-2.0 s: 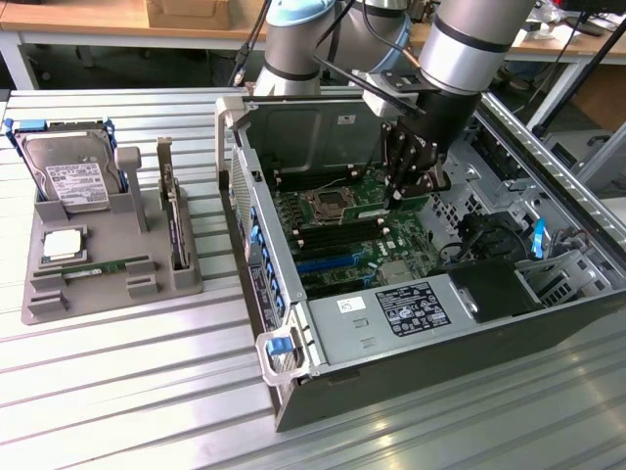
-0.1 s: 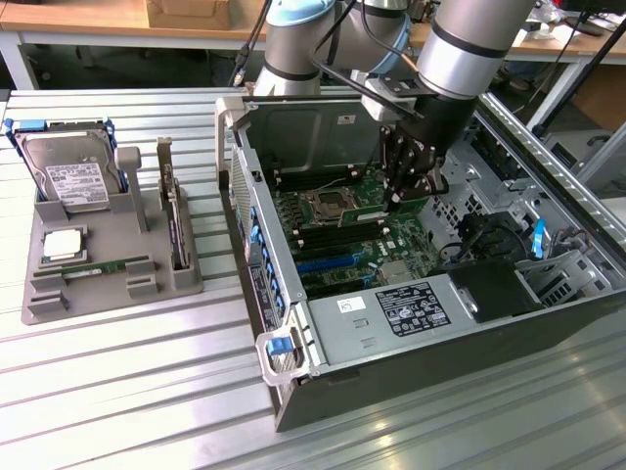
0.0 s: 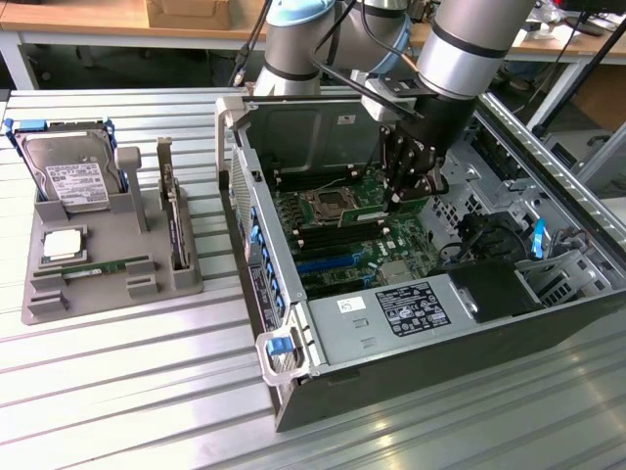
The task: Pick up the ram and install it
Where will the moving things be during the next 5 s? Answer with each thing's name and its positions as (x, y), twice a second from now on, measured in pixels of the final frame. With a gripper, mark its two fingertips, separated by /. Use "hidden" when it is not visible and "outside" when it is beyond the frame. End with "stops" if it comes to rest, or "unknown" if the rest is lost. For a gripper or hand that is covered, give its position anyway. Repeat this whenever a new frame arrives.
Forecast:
green RAM stick: (383, 212) (380, 213) (374, 214) (367, 215) (364, 215) (360, 215) (357, 217) (353, 219) (351, 223) (349, 226) (348, 229)
gripper: (387, 207)/(388, 208) (385, 207)/(386, 208) (372, 209)/(372, 211) (370, 210)/(370, 211) (366, 207)/(367, 208) (362, 208)/(362, 209) (359, 212)/(360, 214) (356, 214)/(357, 215) (354, 217)/(354, 219) (352, 221)/(353, 222) (351, 223)/(351, 224)

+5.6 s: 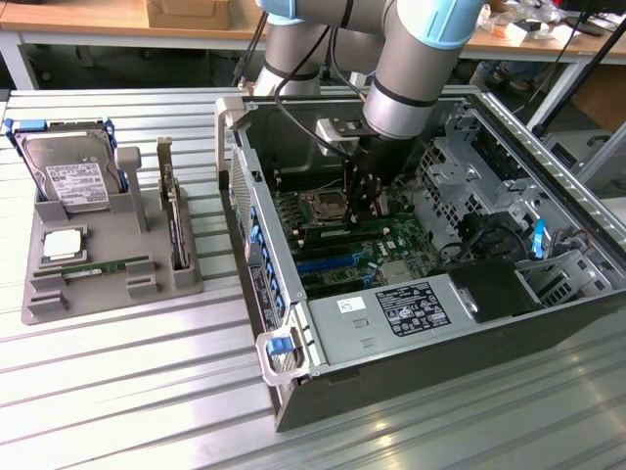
gripper: (349, 226)/(349, 227) (349, 227)/(350, 228) (352, 227)/(352, 228) (352, 228)/(353, 229) (352, 229)/(352, 230) (353, 221)/(355, 226) (365, 219)/(365, 219) (391, 218)/(391, 218) (409, 215)/(409, 215) (416, 206)/(416, 206) (422, 199)/(422, 199)

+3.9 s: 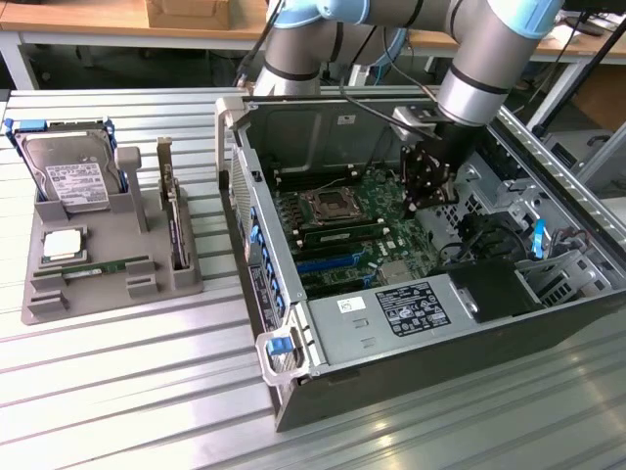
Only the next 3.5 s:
gripper: (407, 216)/(407, 216) (415, 208)/(415, 208) (420, 199)/(420, 199) (425, 199)/(425, 199) (421, 199)/(421, 199) (423, 197)/(423, 197) (397, 202)/(397, 202) (391, 207)/(391, 207)

